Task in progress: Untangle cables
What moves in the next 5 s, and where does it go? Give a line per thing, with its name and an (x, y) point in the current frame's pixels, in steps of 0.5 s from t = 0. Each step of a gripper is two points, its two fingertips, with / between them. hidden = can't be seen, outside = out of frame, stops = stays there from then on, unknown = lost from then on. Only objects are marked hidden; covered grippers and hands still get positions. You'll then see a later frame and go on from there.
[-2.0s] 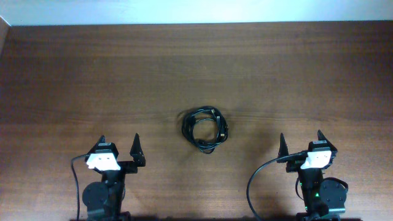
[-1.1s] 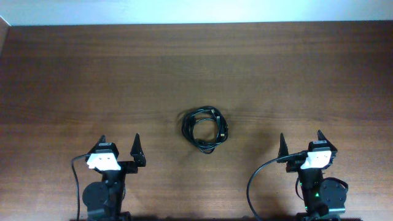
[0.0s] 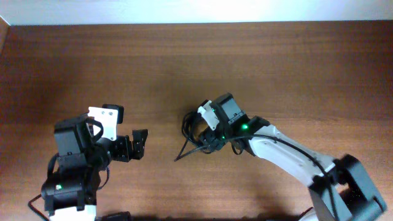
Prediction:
black cable 1: (205, 129) (205, 129) hidden hidden hidden hidden (217, 117) (228, 113) (229, 119) (230, 124) (230, 126)
black cable 2: (205, 129) (205, 129) hidden hidden hidden hidden (217, 127) (228, 129) (229, 134) (230, 140) (231, 141)
black cable 3: (205, 129) (205, 129) hidden hidden hidden hidden (217, 127) (228, 129) (229, 135) (229, 140) (225, 143)
robot's left gripper: (116, 128)/(147, 132) (116, 127)/(147, 130) (116, 127)/(147, 131) (116, 127)/(147, 131) (116, 127)/(147, 131) (116, 127)/(147, 131) (126, 129)/(155, 135) (196, 124)/(213, 145) (217, 118)/(238, 131) (195, 121)/(216, 139) (195, 132)/(217, 137)
robot's right gripper: (200, 139)/(215, 124) (183, 150)/(197, 135) (194, 149)/(199, 144) (195, 150)/(199, 146) (194, 145)/(195, 144) (196, 146)/(196, 146) (219, 80)/(219, 79) (235, 79)/(235, 79) (240, 88)/(240, 88) (242, 93)/(242, 93) (242, 93)/(242, 93)

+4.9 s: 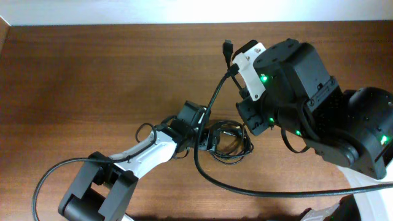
black cable 1: (230, 126) hidden hidden hidden hidden hidden (192, 136) (211, 118) (245, 124) (307, 113) (370, 103)
black cable 2: (231, 141) hidden hidden hidden hidden hidden (171, 118) (190, 119) (201, 154) (198, 140) (195, 127)
black cable 3: (230, 142) (204, 146) (179, 150) (154, 153) (183, 152) (195, 149) (206, 147) (216, 145) (230, 169) (227, 155) (224, 141)
robot's left gripper: (195, 135)/(220, 140) (206, 135)/(206, 135) (102, 101)/(102, 101) (87, 107)/(87, 107) (127, 86)/(161, 96) (92, 97)/(130, 92) (89, 101)/(128, 95) (93, 102)/(132, 98) (187, 110)/(201, 141) (183, 109)/(201, 137) (182, 112)/(200, 140)
robot's right gripper: (242, 93)/(242, 93) (242, 93)/(242, 93) (276, 74)/(276, 74) outside (256, 83)/(289, 68) (199, 144)/(219, 122) (222, 122)/(242, 111) (244, 65)/(244, 65) (246, 89)/(246, 89) (333, 22)/(333, 22) (389, 72)/outside

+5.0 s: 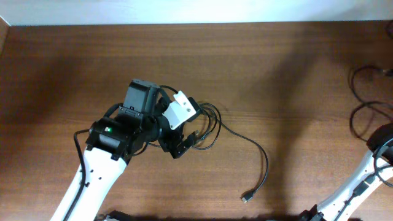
black cable 2: (195, 127) (188, 128) (181, 130) (184, 118) (195, 97) (226, 64) (278, 60) (329, 57) (361, 78) (362, 88) (360, 88)
black cable 3: (224, 141) (226, 143) (227, 145) (230, 137) (226, 117) (191, 69) (165, 72) (139, 76) (146, 80) (233, 124) (294, 157)
robot's left gripper: (182, 112)/(200, 140) (81, 95)/(113, 89) (98, 94)/(128, 91) (100, 96)/(130, 93) (114, 95)/(143, 95) (204, 77)/(210, 107) (223, 88)/(223, 88) (90, 77)/(90, 77) (128, 76)/(128, 76) (240, 89)/(244, 103) (148, 73)/(172, 82)
robot's right gripper: (389, 72)/outside (239, 72)/(271, 62) (213, 136)/(239, 130) (195, 144)/(213, 139) (228, 43)/(228, 43) (229, 56)/(229, 56) (230, 65)/(230, 65) outside outside (339, 55)/(366, 68) (299, 114)/(330, 123)

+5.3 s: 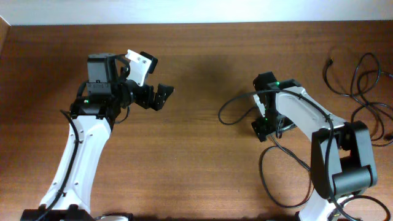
black cable 3: (294, 157) (282, 140) (259, 107) (277, 65) (287, 40) hidden (351, 131) (352, 133) stops
robot's left gripper: (148, 75)/(173, 88) (149, 75)/(173, 89) (151, 75)/(175, 90) (151, 75)/(175, 90) (152, 76)/(175, 91) (164, 85)/(186, 102) (102, 102)/(146, 125) (65, 182)/(119, 195) (66, 186)/(120, 199) (65, 186)/(119, 198) (59, 186)/(114, 196)
robot's right gripper: (263, 137)/(286, 127) (272, 107)/(273, 107) (257, 120)/(284, 113) (274, 127)/(274, 127) outside (367, 82)/outside (349, 50)/outside outside outside/(290, 208) (270, 150)/(300, 131) (292, 141)/(325, 141)

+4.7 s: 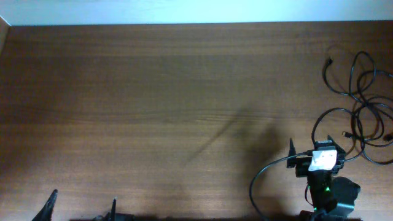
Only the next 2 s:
robot's left gripper: (59, 186)/(115, 196) (58, 186)/(114, 196) (129, 140)/(162, 155) (122, 132)/(154, 139) (116, 132)/(149, 136)
robot's right gripper: (292, 139)/(326, 136) (278, 141)/(311, 135) stops

